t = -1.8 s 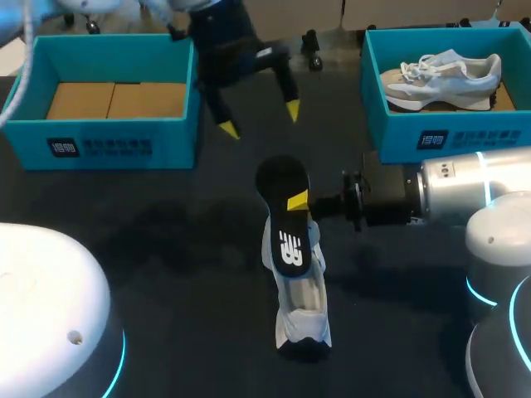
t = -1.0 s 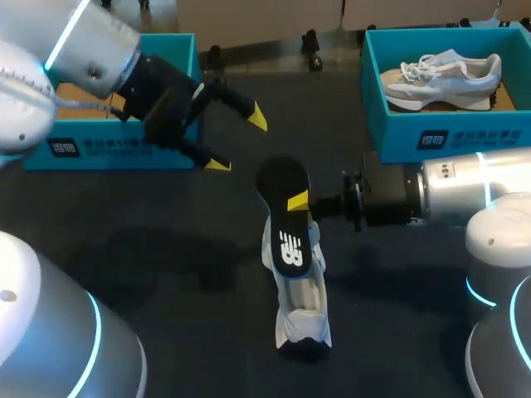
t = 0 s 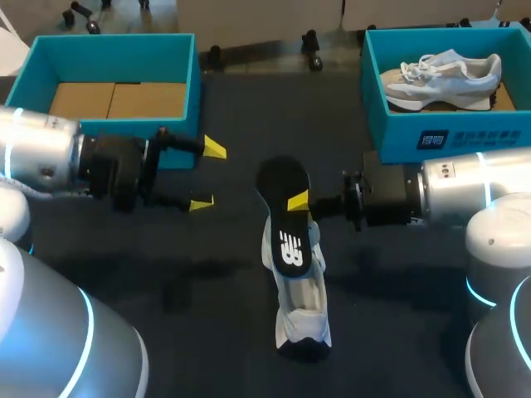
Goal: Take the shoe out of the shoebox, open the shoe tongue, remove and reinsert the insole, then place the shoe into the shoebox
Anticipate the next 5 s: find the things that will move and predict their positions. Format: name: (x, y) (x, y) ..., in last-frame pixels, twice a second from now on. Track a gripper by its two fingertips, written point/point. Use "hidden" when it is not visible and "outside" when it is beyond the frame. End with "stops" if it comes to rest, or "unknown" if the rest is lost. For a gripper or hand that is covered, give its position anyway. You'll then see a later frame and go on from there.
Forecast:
black insole with white logo: (286, 215) (286, 215) (286, 215) (286, 215) (286, 215) (286, 215) (287, 214) (285, 217) (262, 224) (261, 235) (248, 253)
robot's left gripper: (225, 157)/(213, 199) (254, 170)/(249, 211) (269, 182)/(267, 215) (283, 190)/(283, 209) (290, 188)/(290, 201) (290, 189)/(290, 197) (290, 191)/(290, 193) (288, 193)/(288, 196) (267, 197)/(267, 200) (268, 209)/(267, 212) (257, 224)/(256, 228)
robot's right gripper: (288, 208)/(289, 209) (288, 208)/(289, 209) (288, 208)/(289, 209) (288, 208)/(289, 209) (288, 208)/(289, 209) (288, 208)/(289, 209) (288, 208)/(289, 209) (290, 204)/(298, 217) (318, 209)/(333, 219) (331, 223)/(345, 222) (358, 243)/(364, 221)

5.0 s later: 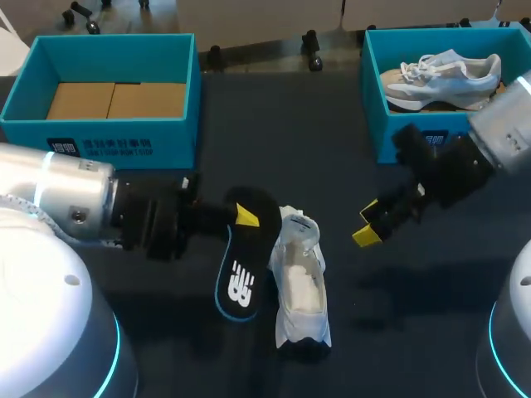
black insole with white logo: (248, 253) (244, 300) (236, 312) (236, 317) (248, 340) (267, 355) (267, 349) (266, 343) (273, 346) (280, 345) (292, 339)
robot's left gripper: (257, 224)/(256, 228) (259, 274)/(258, 277) (254, 286)/(253, 290) (255, 291)/(253, 295) (267, 319)/(266, 323) (284, 329)/(283, 333) (288, 326)/(287, 330) (285, 321)/(285, 325) (293, 326)/(292, 330) (297, 326)/(297, 330) (306, 319)/(305, 323)
robot's right gripper: (358, 243)/(364, 221) (370, 271)/(367, 236) (378, 292)/(367, 249) (381, 295)/(370, 252) (380, 317)/(367, 270) (375, 318)/(363, 272) (372, 322)/(360, 276) (369, 320)/(357, 276) (361, 318)/(351, 275) stops

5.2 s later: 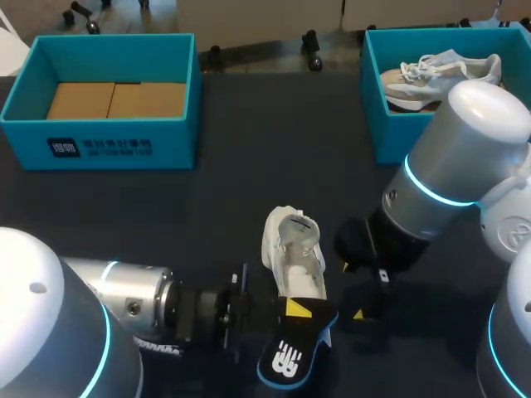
black insole with white logo: (297, 337) (310, 330) (317, 327) (317, 326) (311, 327) (297, 328) (296, 329) (302, 328) (306, 323) (307, 317) (309, 312)
robot's left gripper: (311, 317)/(311, 321) (320, 312)/(320, 315) (322, 306)/(322, 309) (321, 305)/(321, 309) (320, 307)/(320, 311) (303, 310)/(303, 313) (306, 310)/(305, 314) (312, 309)/(311, 312) (313, 307)/(313, 310) (312, 304)/(312, 307) (316, 295)/(316, 299)

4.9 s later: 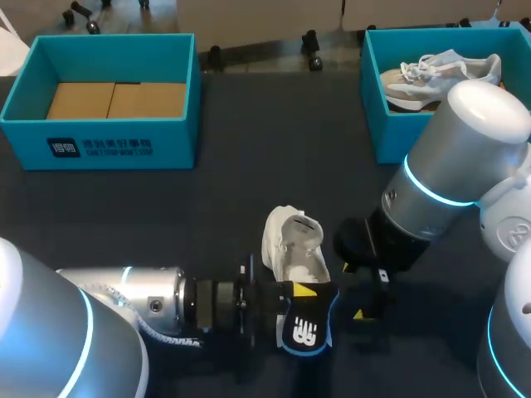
black insole with white logo: (309, 313) (309, 312) (306, 304) (305, 299) (305, 295) (305, 294) (305, 294) (306, 294) (304, 289) (302, 288) (303, 282)
robot's left gripper: (316, 296)/(316, 300) (315, 297)/(315, 300) (312, 293)/(312, 297) (310, 287)/(310, 291) (308, 286)/(308, 289) (309, 285)/(309, 289) (311, 284)/(311, 291) (319, 280)/(318, 296) (316, 289)/(316, 293) (312, 291)/(312, 295) (312, 287)/(312, 291)

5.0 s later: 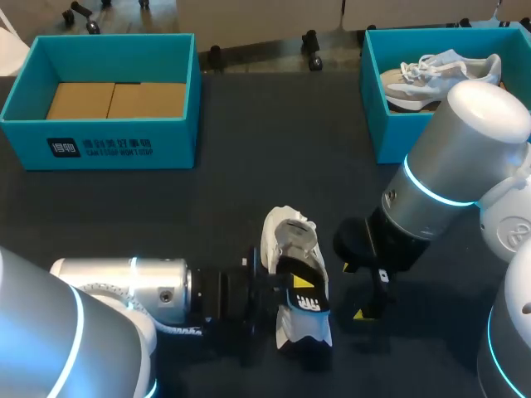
black insole with white logo: (303, 282) (303, 281) (304, 281) (304, 280) (304, 278) (304, 274) (304, 274) (304, 274) (304, 274) (303, 271) (304, 269)
robot's left gripper: (312, 287)/(312, 291) (314, 285)/(314, 288) (319, 276)/(318, 294) (314, 280)/(313, 293) (315, 291)/(315, 295) (312, 285)/(312, 288) (314, 284)/(313, 287) (314, 277)/(312, 296) (312, 293)/(311, 297) (309, 288)/(309, 291) (316, 284)/(314, 296)

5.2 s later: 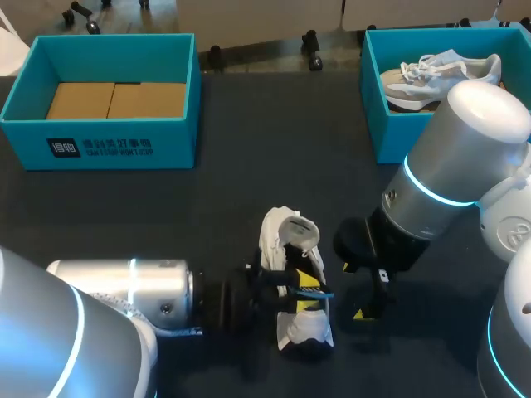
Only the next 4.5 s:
robot's left gripper: (318, 285)/(317, 298) (310, 294)/(310, 298) (310, 286)/(310, 289) (308, 282)/(306, 298) (303, 294)/(302, 296) (312, 290)/(311, 292) (303, 289)/(301, 300) (298, 296)/(298, 297) (305, 289)/(302, 302) (294, 287)/(289, 302)

